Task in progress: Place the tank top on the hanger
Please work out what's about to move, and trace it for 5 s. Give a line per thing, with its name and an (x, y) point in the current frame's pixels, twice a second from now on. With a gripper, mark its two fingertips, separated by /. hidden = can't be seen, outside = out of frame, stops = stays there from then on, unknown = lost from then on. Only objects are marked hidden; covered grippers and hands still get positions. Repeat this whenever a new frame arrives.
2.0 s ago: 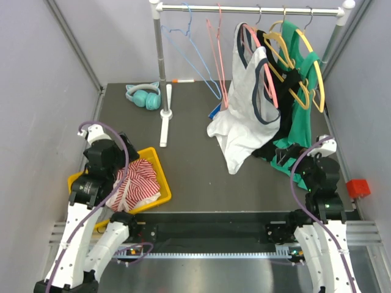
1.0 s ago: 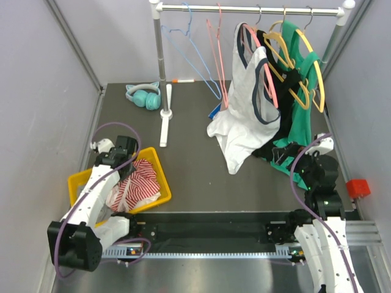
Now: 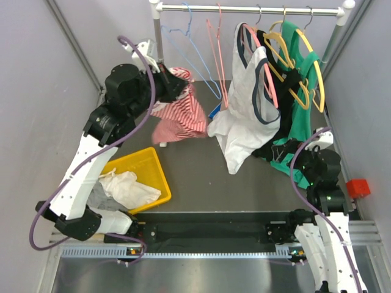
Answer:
red and white striped tank top: (180, 110) (223, 153) (225, 165) (226, 164) (226, 164) (226, 163) (227, 160) (227, 161) (227, 161) (225, 161) (217, 159)
pink wire hanger: (218, 61) (223, 54) (220, 54) (216, 59) (217, 57) (212, 54) (215, 55) stops
blue wire hanger: (192, 53) (193, 53) (191, 55) (188, 56) (191, 55) (186, 54) (188, 52) (185, 49) (189, 51) stops
robot's left gripper: (185, 81)/(185, 81) (203, 146)/(203, 146) (193, 165)/(214, 171) (169, 171)/(188, 170) (169, 178)/(187, 175) (176, 178)/(193, 175) (188, 157)/(205, 159) (197, 156)/(210, 160) (203, 161)/(211, 164) (197, 147)/(197, 147) (186, 146)/(186, 146)
robot's right gripper: (274, 146)/(293, 150) (273, 149)/(293, 153) (237, 168)/(254, 165) (204, 178)/(220, 172) (201, 179)/(212, 174) (208, 162)/(208, 162) (206, 149)/(206, 149) (208, 153)/(208, 153) (207, 154)/(207, 154) (214, 144)/(230, 143) (202, 166)/(217, 161)

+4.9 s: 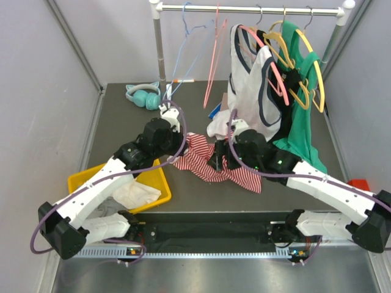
red and white striped tank top: (218, 160) (215, 155) (205, 148) (213, 155) (215, 156) (211, 156) (210, 156) (207, 149) (204, 141) (212, 153) (218, 164)
robot's left gripper: (187, 145)/(187, 145) (184, 143)/(184, 143) (175, 126)/(175, 126) (226, 155)/(229, 156) (198, 149)/(218, 154) (169, 157)/(188, 157) (168, 157)/(182, 156) (177, 159)/(177, 159) (160, 113)/(160, 113) (191, 164)/(191, 164) (174, 164)/(196, 163)
robot's right gripper: (208, 162)/(224, 157) (189, 166)/(203, 159) (189, 130)/(189, 130) (230, 154)/(244, 152) (232, 160)/(249, 160) (220, 184)/(237, 182) (216, 186)/(232, 183) (222, 185)/(223, 185) (228, 131)/(228, 131) (245, 156)/(246, 156) (234, 162)/(252, 158)

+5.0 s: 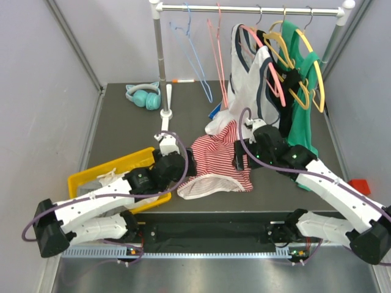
pink wire hanger: (218, 59) (218, 57) (218, 56) (220, 55) (219, 55) (220, 55) (230, 47) (242, 73) (247, 124) (245, 137) (243, 147)
robot's left gripper: (173, 163)/(195, 162) (162, 163)/(182, 160) (159, 165)/(180, 163) (157, 166)/(178, 165) (158, 167)/(179, 166) (155, 168)/(176, 166) (156, 168)/(176, 167) (164, 168)/(183, 170) (177, 177)/(193, 179) (183, 181)/(193, 183) (184, 173)/(184, 173)
robot's right gripper: (233, 163)/(251, 158) (209, 151)/(223, 137) (216, 73)/(236, 66) (216, 71)/(235, 66) (220, 76)/(235, 72) (226, 75)/(226, 75) (234, 65)/(234, 65) (250, 94)/(250, 94) (256, 143)/(256, 143) (252, 156)/(252, 156) (255, 164)/(255, 164)

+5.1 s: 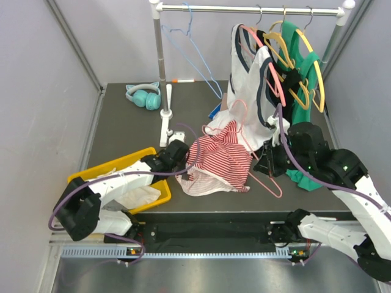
red and white striped tank top: (216, 162) (213, 161) (211, 160) (209, 160) (206, 157) stops
pink wire hanger: (243, 150) (234, 163) (222, 165) (212, 163) (208, 158) (207, 158) (206, 158) (205, 158) (204, 159) (199, 160) (187, 161)
robot's left gripper: (182, 167)/(182, 167) (173, 156)/(173, 156) (174, 153)/(174, 153) (174, 149)/(174, 149) (181, 143)/(181, 143) (171, 138)/(187, 139) (183, 128)/(198, 132) (198, 135)/(213, 141) (199, 135)/(202, 136) (195, 139)/(195, 139) (185, 141)/(185, 141)
robot's right gripper: (254, 167)/(254, 167) (248, 185)/(248, 185) (237, 184)/(237, 184) (225, 179)/(225, 179) (217, 172)/(217, 172) (216, 172)/(216, 172) (214, 172)/(214, 172) (212, 172)/(212, 172) (212, 172)/(212, 172) (208, 172)/(210, 171) (207, 174)/(223, 164)

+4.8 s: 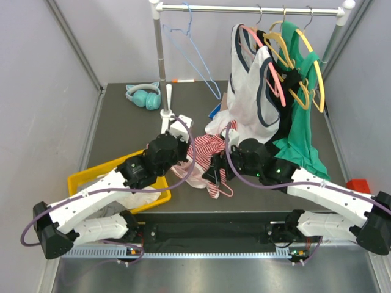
red and white striped tank top: (205, 160) (206, 158) (204, 157) (202, 157) (199, 157) (197, 157) (197, 157) (197, 157) (198, 157) (201, 158) (203, 160)
pink wire hanger: (191, 161) (181, 161) (174, 161) (169, 161) (165, 162) (164, 161) (166, 159) stops
robot's left gripper: (189, 141)/(189, 141) (180, 139)/(180, 139) (172, 140)/(172, 140) (168, 140)/(168, 140) (160, 141)/(160, 141) (154, 138)/(154, 138) (158, 139)/(158, 139) (158, 139)/(158, 139) (158, 139)/(158, 139) (156, 139)/(156, 139) (158, 136)/(158, 136)
robot's right gripper: (203, 175)/(216, 166) (220, 174)/(236, 166) (222, 189)/(235, 187) (201, 195)/(212, 192) (198, 192)/(208, 189) (204, 192)/(215, 188) (186, 187)/(196, 184) (179, 190)/(190, 187) (188, 188)/(188, 188) (210, 185)/(210, 185) (224, 188)/(224, 188)

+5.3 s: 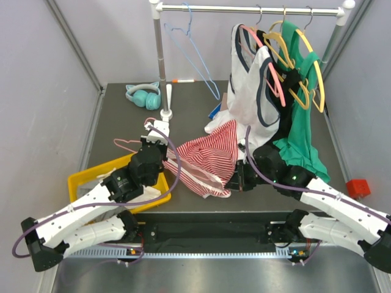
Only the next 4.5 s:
pink wire hanger: (166, 156) (167, 156) (169, 157) (170, 157) (174, 158) (179, 159) (180, 160) (183, 160) (186, 160) (192, 162)
robot's left gripper: (160, 136)/(160, 136) (162, 137)/(162, 137) (166, 138)/(166, 138) (165, 138)/(165, 138) (171, 139)/(171, 139) (175, 140)/(175, 140) (176, 141)/(176, 141) (180, 141)/(180, 141) (183, 140)/(183, 140) (179, 138)/(193, 144)
robot's right gripper: (225, 186)/(225, 186) (221, 182)/(221, 182) (212, 174)/(212, 174) (210, 168)/(210, 168) (201, 159)/(201, 159) (195, 160)/(201, 159) (203, 162)/(218, 154) (206, 183)/(217, 170) (205, 181)/(213, 172) (213, 176)/(213, 175)

